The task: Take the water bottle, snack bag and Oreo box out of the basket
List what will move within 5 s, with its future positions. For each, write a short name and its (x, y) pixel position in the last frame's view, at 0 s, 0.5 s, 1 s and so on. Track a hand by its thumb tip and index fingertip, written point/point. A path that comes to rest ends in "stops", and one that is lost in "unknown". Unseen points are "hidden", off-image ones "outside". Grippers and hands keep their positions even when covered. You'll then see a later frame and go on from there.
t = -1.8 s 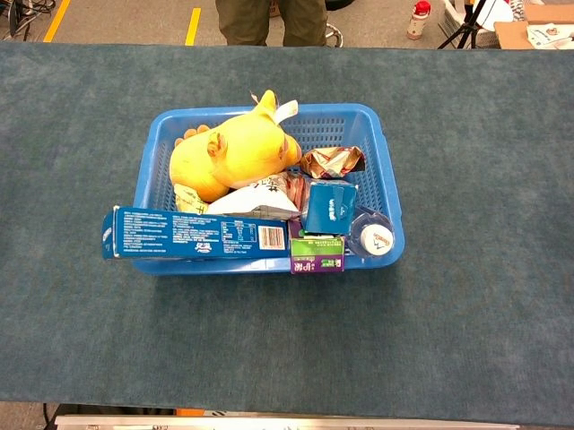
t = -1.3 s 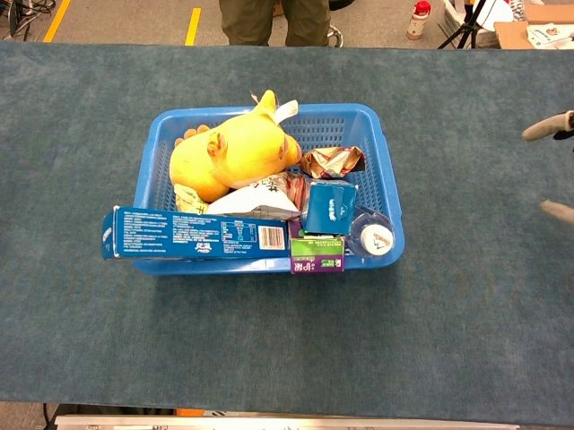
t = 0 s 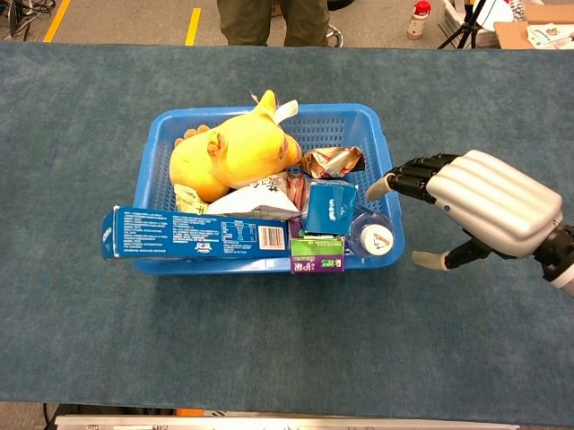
clear water bottle with white cap: (370, 234) (370, 234) (372, 235) (375, 229) (380, 209) (390, 169) (429, 115) (491, 101) (533, 121) (556, 161) (564, 195)
right robot hand: (413, 257)/(368, 196) (397, 262)/(358, 202) (382, 258)/(359, 208) (382, 250)/(360, 205) (390, 232)/(367, 182) (407, 194)/(387, 133) (451, 141)/(436, 65) (517, 126)/(506, 47) (561, 140)/(555, 68) outside outside

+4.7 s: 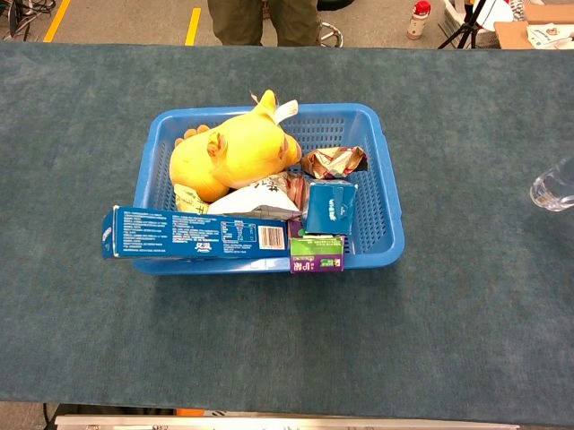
clear water bottle with white cap: (565, 182) (563, 203) (545, 193) (547, 204) stops
right robot hand: outside outside outside (547, 162)/(523, 71) (449, 174)/(414, 109) (408, 170)/(377, 115) (392, 177)/(373, 124) (378, 179)/(363, 128) (366, 181)/(354, 133) (358, 185)/(352, 144) (358, 181)/(358, 151)

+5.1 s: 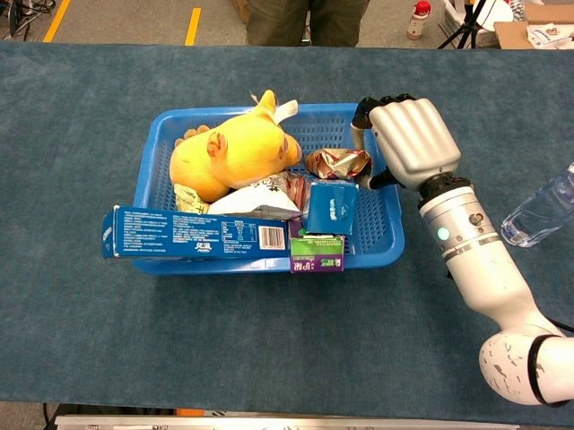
gold and red snack bag: (338, 164) (336, 162) (335, 158) (336, 138) (339, 102) (389, 79) (490, 97) (533, 156) (512, 194) (464, 222) (455, 228)
right robot hand: (358, 180)/(360, 151) (354, 178)/(355, 148) (353, 172)/(352, 143) (355, 156)/(357, 128) (359, 131)/(367, 105) (414, 114)/(426, 83) (521, 129)/(531, 93) (570, 168)/(572, 123) outside (570, 153)/(553, 63) (568, 116)/(555, 20)

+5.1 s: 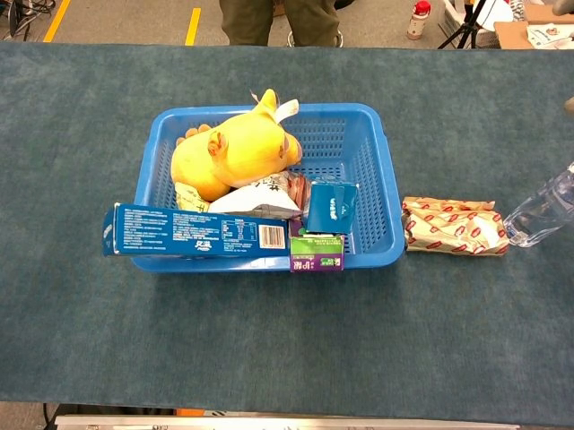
long blue Oreo box: (196, 233) (196, 233) (196, 233) (196, 233) (196, 233) (196, 233) (196, 233) (196, 233) (197, 235) (198, 232) (191, 222)
left robot hand: outside (35, 221)/(64, 127) (46, 270)/(90, 150) (71, 290)/(126, 165) (101, 288)/(151, 171) (122, 281)/(172, 171) (139, 275)/(189, 172) (133, 263)/(177, 186) (134, 265)/(168, 209) (138, 261)/(169, 206) (132, 245)/(160, 189)
right robot hand: (567, 107)/(555, 10) (565, 52)/(570, 0) outside outside outside outside outside outside outside outside outside

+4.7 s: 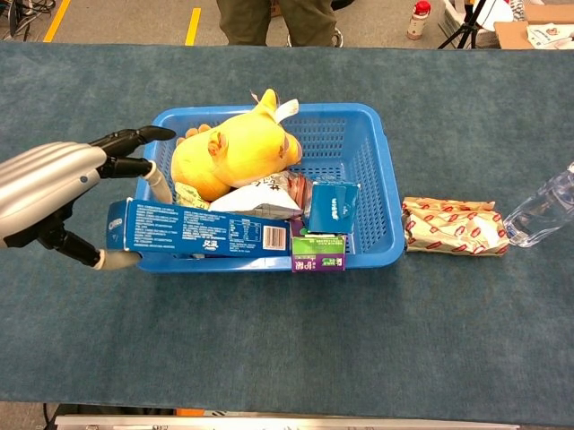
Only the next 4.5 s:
long blue Oreo box: (198, 230) (186, 216) (175, 197) (159, 149) (87, 89) (27, 94) (10, 152) (22, 213) (22, 224) (21, 224)
left robot hand: (140, 257)/(169, 202) (127, 237)/(154, 181) (113, 210)/(136, 153) (87, 157)/(106, 95) outside outside outside outside outside outside

